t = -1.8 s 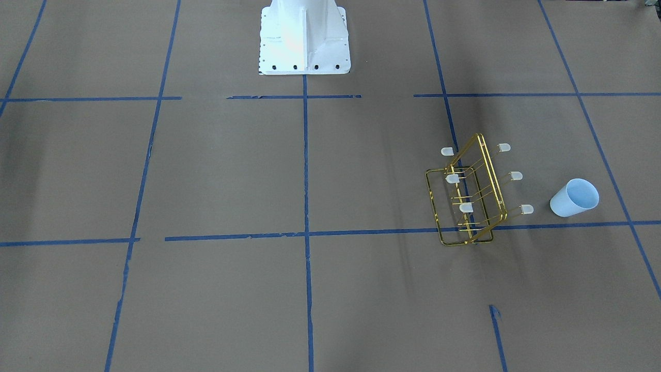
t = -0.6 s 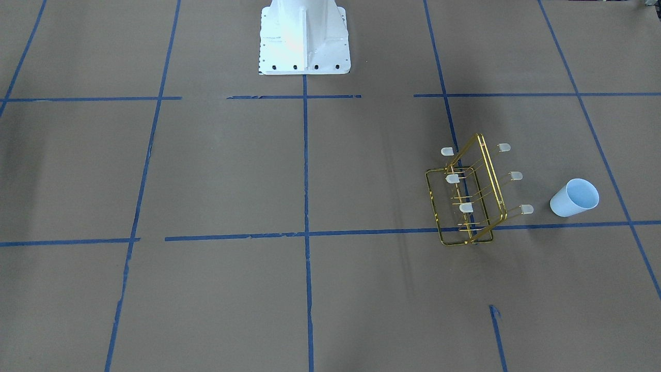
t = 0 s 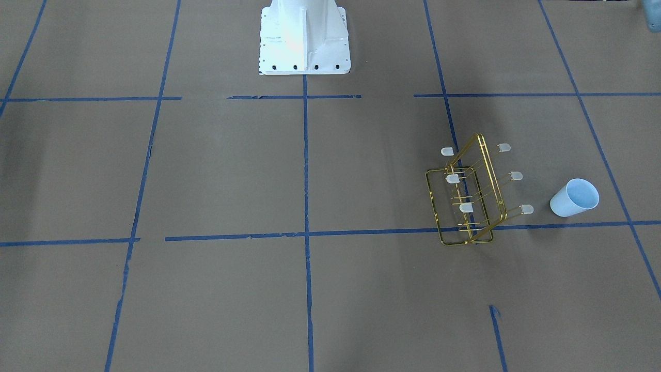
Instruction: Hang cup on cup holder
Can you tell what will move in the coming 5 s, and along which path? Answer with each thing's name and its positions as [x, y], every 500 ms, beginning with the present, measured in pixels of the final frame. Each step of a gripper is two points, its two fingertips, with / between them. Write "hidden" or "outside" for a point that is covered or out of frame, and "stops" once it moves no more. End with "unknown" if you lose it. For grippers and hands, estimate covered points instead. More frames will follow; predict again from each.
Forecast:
robot's left gripper: outside outside/[626, 143] [625, 145]/[590, 150] [602, 156]/[572, 166] [593, 169]/[564, 181] [592, 176]/[563, 189] [590, 183]/[561, 196] [592, 192]/[564, 207] [594, 197]/[566, 212] stops

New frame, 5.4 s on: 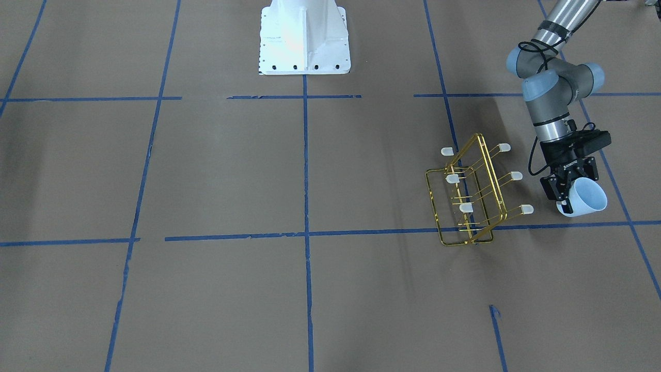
light blue cup: [582, 197] [608, 171] [622, 148] [611, 133] [600, 118] [587, 107] [569, 107] [551, 107] [535, 108] [528, 112] [526, 122]
robot's left gripper: [591, 203]/[570, 214] [615, 181]/[595, 191] [634, 154]/[619, 157] [611, 137]/[620, 129] [588, 123]/[620, 113] [566, 118]/[608, 113] [549, 113]/[590, 112] [529, 118]/[566, 116] [521, 114]/[556, 114] [512, 117]/[546, 118] [508, 128]/[541, 128]

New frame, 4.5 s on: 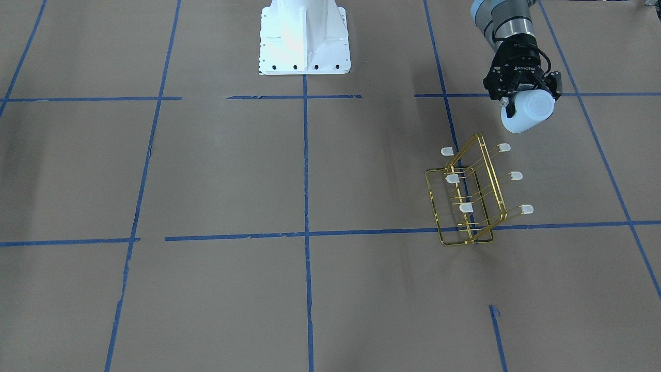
light blue cup: [528, 111] [526, 121] [525, 132] [521, 140] [515, 145] [508, 148] [501, 152] [496, 154] stops
robot's left gripper: [514, 116]/[547, 117] [508, 127]/[540, 128] [513, 138]/[547, 138] [507, 148]/[540, 147] [503, 152]/[536, 151] [503, 155]/[536, 154] [497, 154]/[539, 153] [498, 151]/[544, 150] [516, 136]/[566, 136] [542, 131]/[600, 124] [602, 140]/[653, 123]

